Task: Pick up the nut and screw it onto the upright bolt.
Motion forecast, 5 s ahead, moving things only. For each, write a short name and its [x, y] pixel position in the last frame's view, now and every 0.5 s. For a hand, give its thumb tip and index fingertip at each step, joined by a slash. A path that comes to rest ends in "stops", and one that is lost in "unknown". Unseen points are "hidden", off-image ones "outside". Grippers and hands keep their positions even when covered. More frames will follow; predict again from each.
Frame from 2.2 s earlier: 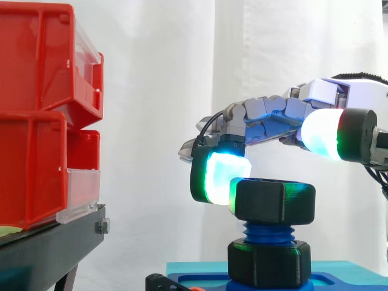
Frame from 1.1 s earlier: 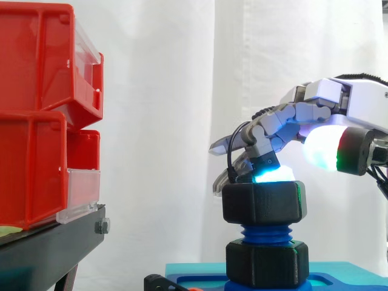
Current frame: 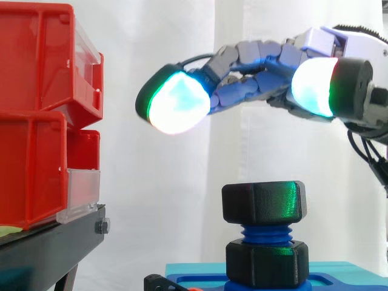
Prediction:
five-fingered robot hand: [293, 87]/[165, 129] [292, 142]/[180, 193] [289, 146]/[193, 198] [287, 146]/[207, 198] [287, 150]/[222, 200] [288, 153]/[235, 202] [292, 139]/[229, 191] [295, 126]/[221, 180] [288, 121]/[190, 169] [283, 128]/[177, 185] [289, 167]/[194, 232]

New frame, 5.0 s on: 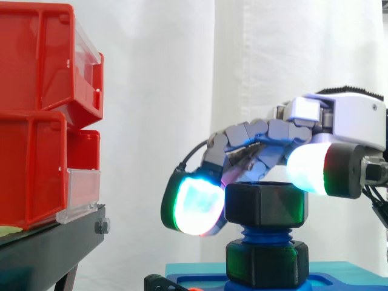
five-fingered robot hand: [289, 167]/[193, 232] [290, 164]/[198, 230] [288, 158]/[204, 223] [288, 157]/[223, 223] [289, 137]/[243, 203] [286, 96]/[224, 159] [286, 83]/[180, 144] [296, 98]/[166, 159] [301, 140]/[179, 198] [299, 140]/[193, 201] [294, 140]/[207, 199]

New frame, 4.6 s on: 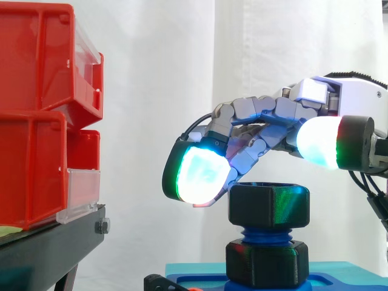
five-fingered robot hand: [298, 140]/[196, 201] [293, 140]/[209, 199] [292, 141]/[226, 203] [291, 142]/[243, 210] [291, 121]/[232, 189] [289, 96]/[186, 148] [294, 117]/[180, 165] [296, 139]/[190, 190] [294, 150]/[210, 205] [292, 147]/[224, 207] [289, 139]/[232, 203]

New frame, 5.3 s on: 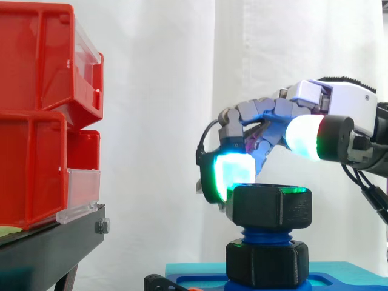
five-fingered robot hand: [287, 135]/[238, 201] [291, 107]/[214, 177] [293, 133]/[202, 204] [291, 145]/[203, 213] [290, 150]/[206, 214] [288, 155]/[210, 216] [288, 142]/[216, 203] [289, 130]/[221, 190] [285, 114]/[198, 165] [290, 121]/[190, 172] [288, 134]/[189, 186]

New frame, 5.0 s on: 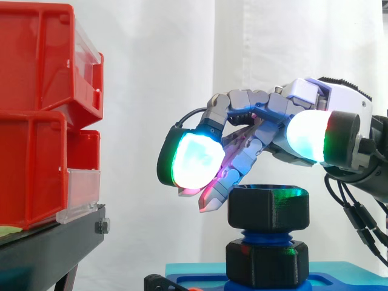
five-fingered robot hand: [288, 134]/[189, 186] [288, 139]/[191, 192] [290, 151]/[199, 209] [291, 156]/[209, 216] [289, 143]/[207, 198] [288, 131]/[203, 181] [284, 129]/[190, 188] [292, 146]/[188, 216] [300, 172]/[191, 235] [301, 171]/[206, 233] [302, 153]/[223, 212]

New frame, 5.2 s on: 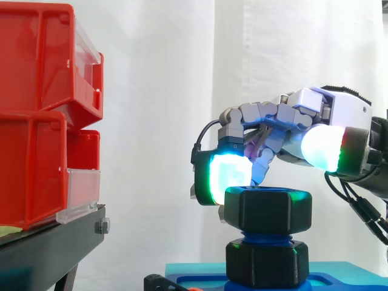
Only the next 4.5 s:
five-fingered robot hand: [303, 146]/[230, 203] [298, 127]/[196, 175] [299, 119]/[180, 180] [298, 124]/[176, 190] [298, 136]/[195, 203] [297, 147]/[216, 210] [297, 147]/[230, 201] [297, 126]/[201, 170] [302, 134]/[193, 180] [306, 142]/[185, 190]

